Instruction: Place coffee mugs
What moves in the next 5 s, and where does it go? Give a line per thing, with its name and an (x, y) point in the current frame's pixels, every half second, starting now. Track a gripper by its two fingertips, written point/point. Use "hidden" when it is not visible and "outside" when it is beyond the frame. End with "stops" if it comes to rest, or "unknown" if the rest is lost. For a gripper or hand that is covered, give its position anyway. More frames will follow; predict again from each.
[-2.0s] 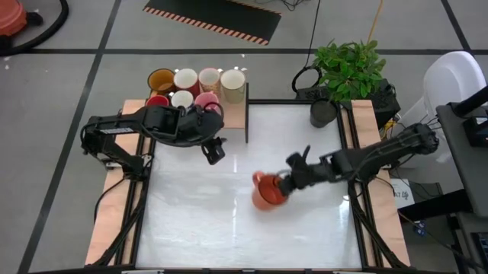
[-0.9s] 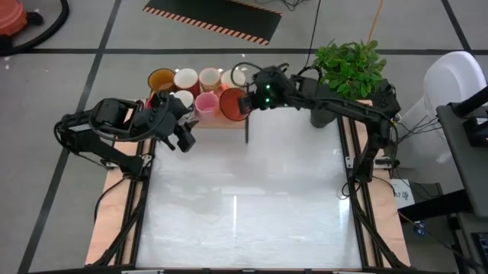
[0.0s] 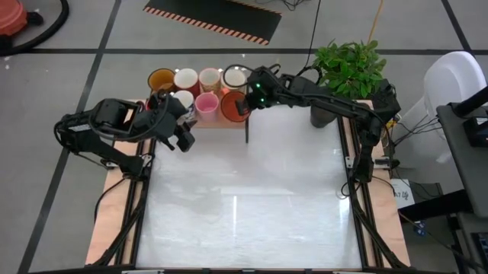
robot's left gripper: (189, 111)/(197, 121) (190, 112)/(197, 122) (190, 114)/(198, 124) (190, 114)/(198, 124) (190, 115)/(198, 125) (189, 117)/(196, 129) (190, 121)/(196, 131) (190, 122)/(196, 133) (191, 121)/(197, 132) (183, 120)/(191, 129) (179, 121)/(179, 122)
robot's right gripper: (243, 101)/(243, 101) (243, 101)/(243, 101) (242, 103)/(242, 103) (241, 103)/(244, 102) (241, 98)/(245, 96) (233, 135)/(234, 133) (233, 128)/(233, 128) (235, 121)/(235, 121) (234, 118)/(234, 118) (245, 113)/(245, 113) (272, 122)/(272, 122)

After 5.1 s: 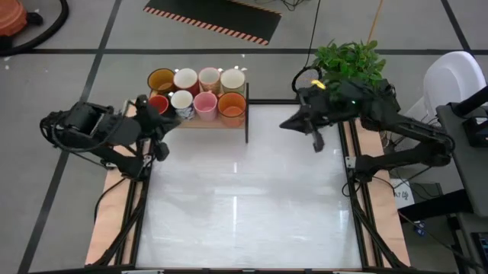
robot's left gripper: (181, 122)/(181, 122) (187, 136)/(187, 136) (181, 138)/(181, 138) (176, 139)/(176, 139) (173, 141)/(173, 141) (170, 139)/(170, 139) (185, 149)/(185, 149) (189, 152)/(189, 152) (189, 143)/(189, 143) (189, 140)/(189, 140) (191, 147)/(191, 147)
robot's right gripper: (277, 123)/(277, 123) (296, 128)/(296, 128) (291, 142)/(291, 142) (291, 150)/(291, 150) (294, 153)/(294, 153) (298, 155)/(298, 155) (300, 157)/(300, 157) (305, 157)/(305, 157) (307, 154)/(307, 154) (305, 154)/(305, 154) (305, 166)/(305, 166)

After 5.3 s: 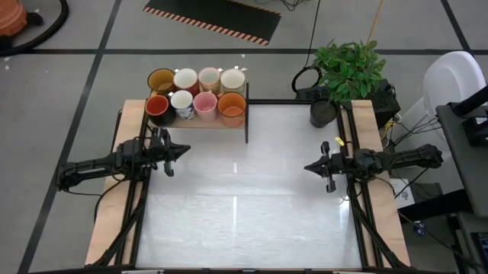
robot's left gripper: (191, 148)/(191, 148) (192, 150)/(192, 150) (192, 150)/(192, 150) (191, 157)/(191, 157) (191, 158)/(191, 158) (191, 163)/(191, 163) stops

